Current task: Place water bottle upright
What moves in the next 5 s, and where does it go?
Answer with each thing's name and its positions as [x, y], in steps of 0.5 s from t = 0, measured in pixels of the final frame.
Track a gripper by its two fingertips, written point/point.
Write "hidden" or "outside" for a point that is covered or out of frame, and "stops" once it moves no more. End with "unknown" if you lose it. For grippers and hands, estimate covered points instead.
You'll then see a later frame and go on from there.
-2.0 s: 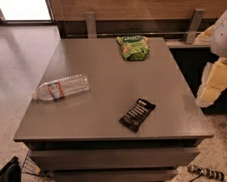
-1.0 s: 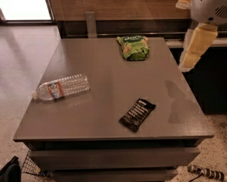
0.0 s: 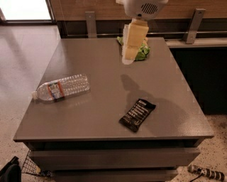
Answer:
robot gripper with yellow fingers: [127, 63]/[117, 1] [118, 63]/[114, 3] [110, 63]/[111, 4] [100, 73]/[99, 16] [89, 82]/[88, 28] [80, 91]/[78, 39] [72, 96]/[70, 49] [69, 103]/[67, 58] [66, 107]/[64, 64] [66, 100]/[63, 76] [65, 97]/[63, 82]

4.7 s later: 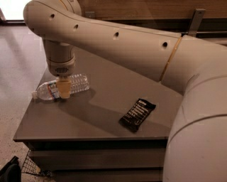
clear plastic water bottle: [62, 87] [61, 87] [62, 81] [64, 72] [66, 64] [67, 59] [63, 55] [58, 52] [55, 51] [54, 54] [49, 59]
robot gripper with yellow fingers: [65, 98]/[63, 81] [65, 97]/[63, 83] [66, 90]/[64, 76] [68, 81]/[67, 66] [70, 74]/[69, 58] [68, 69]/[69, 53] [62, 66]/[67, 49] [55, 64]/[62, 47] [52, 63]/[60, 47] [50, 66]/[60, 50] [44, 70]/[55, 55]

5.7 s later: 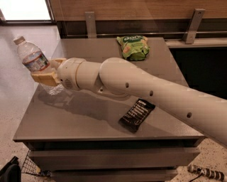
clear plastic water bottle: [40, 66] [44, 71] [45, 71] [45, 71] [45, 71] [45, 71] [45, 71] [45, 71] [46, 72] stops
robot gripper with yellow fingers: [33, 76]/[46, 63] [36, 80]/[49, 67] [37, 81]/[50, 68] [37, 81]/[50, 68] [38, 81]/[51, 68] [38, 81]/[51, 68] [38, 81]/[51, 68] [38, 81]/[51, 68] [39, 82]/[52, 68] stops

